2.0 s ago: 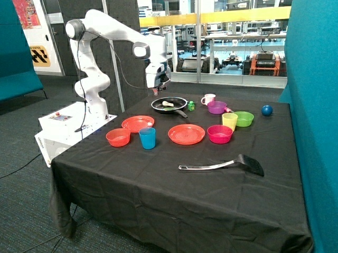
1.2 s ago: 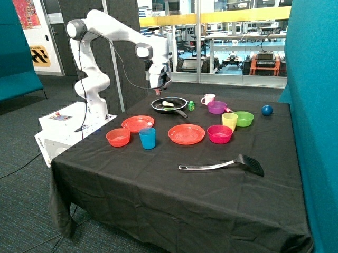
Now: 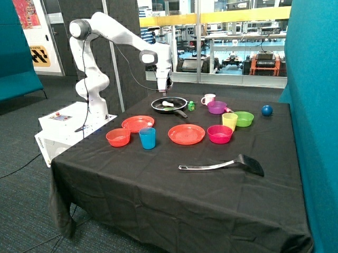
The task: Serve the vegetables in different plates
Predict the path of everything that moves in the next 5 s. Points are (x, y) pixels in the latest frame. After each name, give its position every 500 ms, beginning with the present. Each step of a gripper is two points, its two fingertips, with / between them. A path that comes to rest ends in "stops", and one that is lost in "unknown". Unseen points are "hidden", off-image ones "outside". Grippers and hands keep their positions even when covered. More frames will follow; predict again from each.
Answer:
gripper: (165, 95)/(166, 94) (166, 98)/(167, 95) (167, 101)/(167, 98) (168, 103)/(168, 101) (170, 106)/(170, 103) (171, 108)/(171, 105) (171, 110)/(171, 107) (171, 112)/(171, 109) stops

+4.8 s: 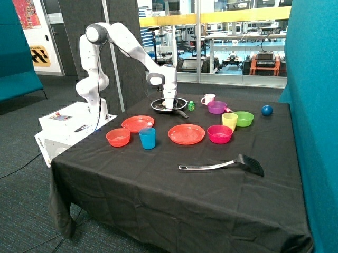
green toy vegetable: (170, 109) (171, 109) (173, 103) (175, 99) (176, 103) (177, 108) (179, 113) (180, 119) (181, 126) (182, 131) (183, 132)
gripper: (171, 113)/(172, 111) (172, 112)/(172, 111) (174, 104)/(174, 103) (177, 100)/(177, 99) (178, 105)/(179, 103) (178, 111)/(179, 110) (178, 115)/(180, 114) (178, 122)/(179, 121) (179, 130)/(181, 128) (182, 133)/(184, 132) (182, 134)/(184, 132)

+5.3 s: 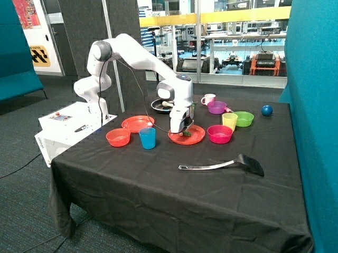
gripper: (182, 134)/(184, 132) (180, 134)/(184, 130) (178, 127)/(182, 123) (175, 119)/(178, 113) (169, 111)/(172, 105) (166, 105)/(167, 101) (167, 100)/(167, 96) (167, 99)/(168, 96) (167, 101)/(168, 97) (168, 103)/(169, 99) (169, 104)/(169, 100)

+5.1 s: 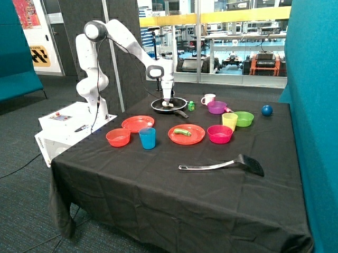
white toy vegetable: (167, 104) (167, 104) (167, 104) (167, 104) (167, 104) (167, 104) (167, 102) (167, 98) (167, 95) (161, 98) (151, 105)
gripper: (169, 104)/(169, 100) (168, 106)/(168, 102) (167, 107)/(168, 103) (167, 107)/(167, 104) (167, 107)/(167, 104) (167, 107)/(167, 104) (167, 107)/(167, 104) (167, 103)/(168, 100) (168, 97)/(168, 94) (161, 97)/(162, 95) (149, 104)/(152, 101)

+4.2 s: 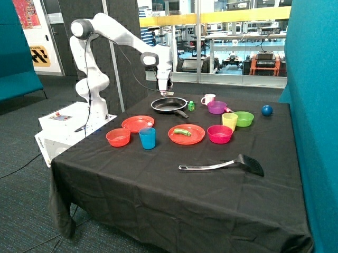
white toy vegetable: (167, 93) (157, 100) (148, 107) (141, 113) (138, 118) (134, 122) stops
gripper: (166, 96)/(167, 94) (156, 99)/(158, 97) (145, 108)/(148, 105) (136, 118)/(140, 115) (132, 123)/(136, 120) (131, 125)/(135, 122) (132, 125)/(136, 121) (131, 126)/(137, 120) (131, 124)/(137, 118) (130, 120)/(136, 114) (131, 118)/(136, 113)

